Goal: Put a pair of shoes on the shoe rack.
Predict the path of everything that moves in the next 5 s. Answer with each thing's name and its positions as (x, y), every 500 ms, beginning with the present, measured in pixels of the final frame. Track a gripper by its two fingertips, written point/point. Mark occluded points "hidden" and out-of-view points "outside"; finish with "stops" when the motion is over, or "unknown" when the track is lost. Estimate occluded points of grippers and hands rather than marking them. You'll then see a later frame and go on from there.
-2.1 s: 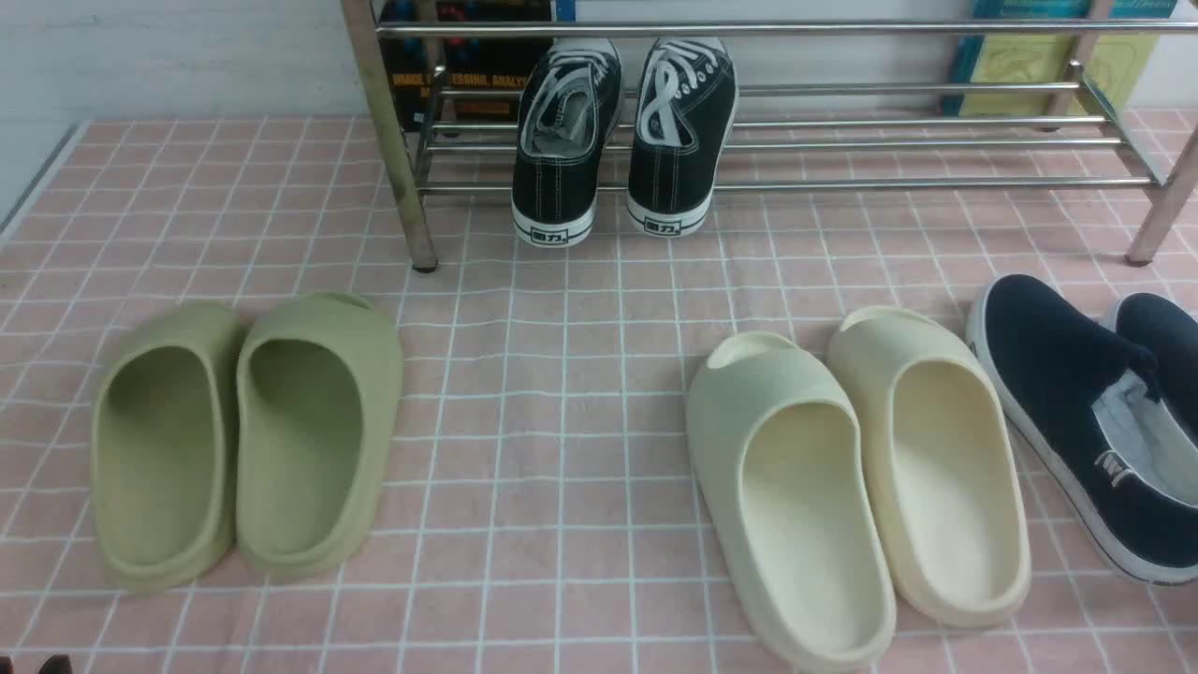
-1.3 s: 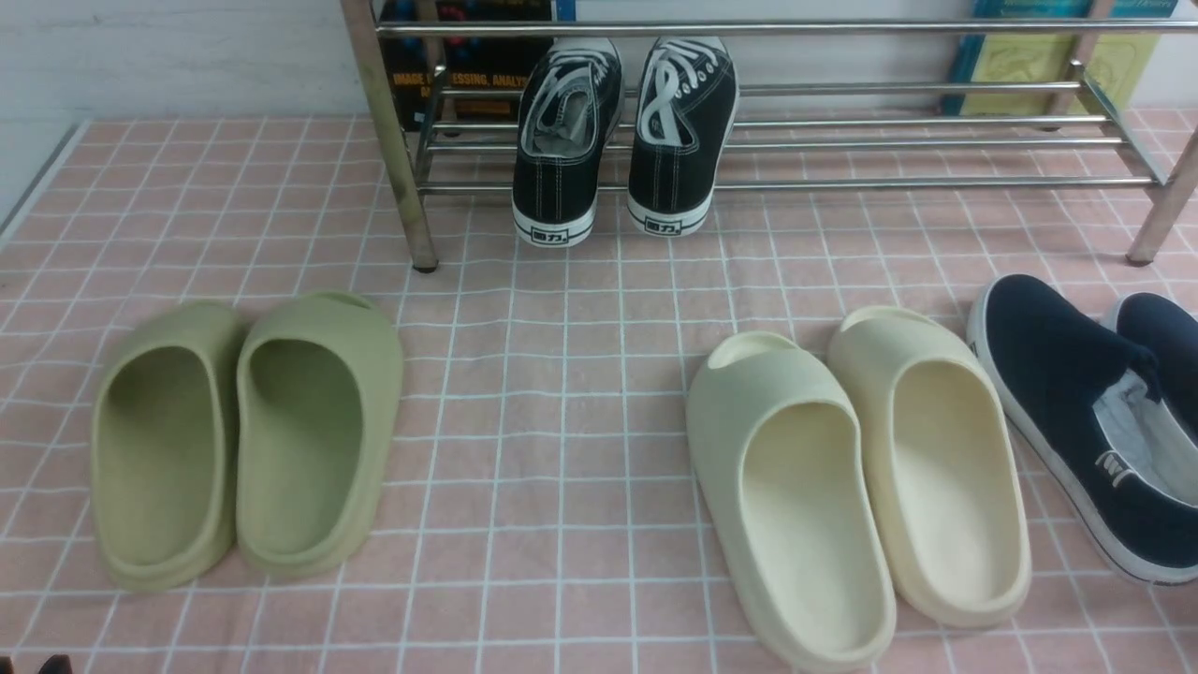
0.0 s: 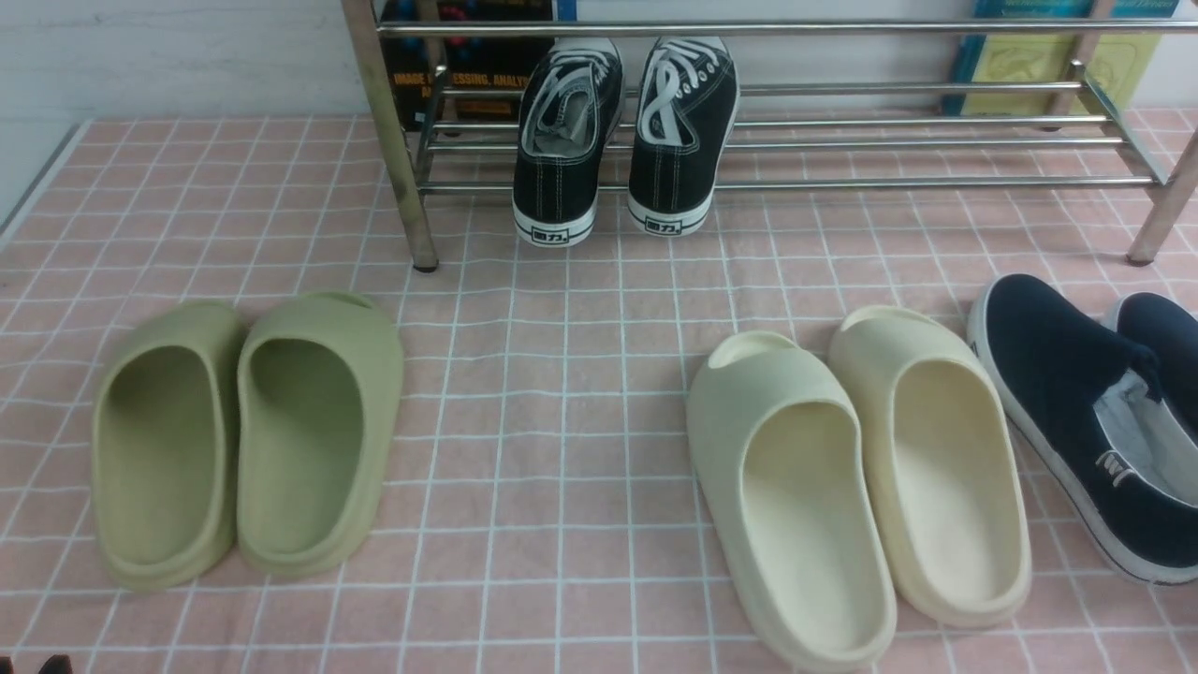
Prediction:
navy canvas shoe: (1103, 427) (1103, 427) (1103, 427) (1089, 316) (1054, 200) (966, 165) (947, 130) (938, 127) stops
robot's right gripper: outside outside (1113, 465)/(1188, 442) (1116, 479)/(1123, 477) (1060, 246)/(1066, 243) (949, 206)/(955, 204) (900, 151)/(910, 148) (926, 128)/(968, 116) (1074, 278)/(1126, 264) outside (1190, 496)/outside

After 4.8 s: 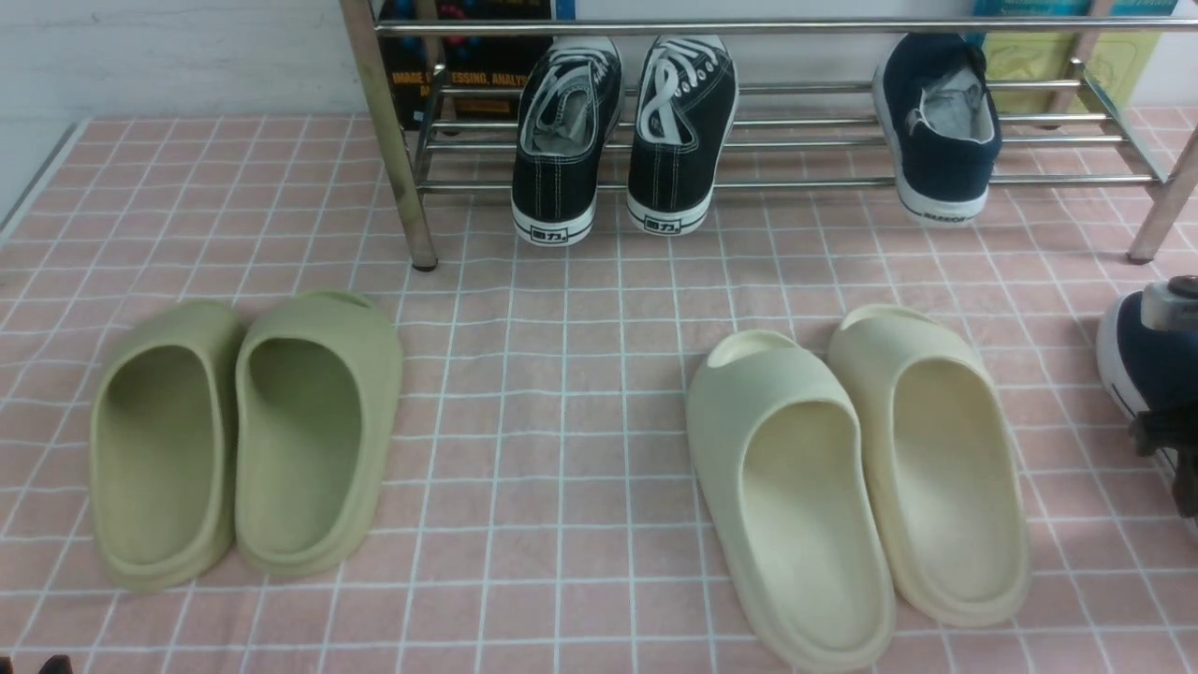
navy canvas shoe: (1187, 416) (1196, 389) (1158, 245) (1092, 161) (1064, 137) (1058, 137) stops
robot's right gripper: (1189, 498)/outside outside (1164, 270)/(1168, 270) (1076, 172)/(1079, 172) (1035, 149)/(1039, 149) (1019, 147)/(1024, 147) (1027, 96)/(1079, 95) (1133, 142)/(1165, 138) outside outside outside

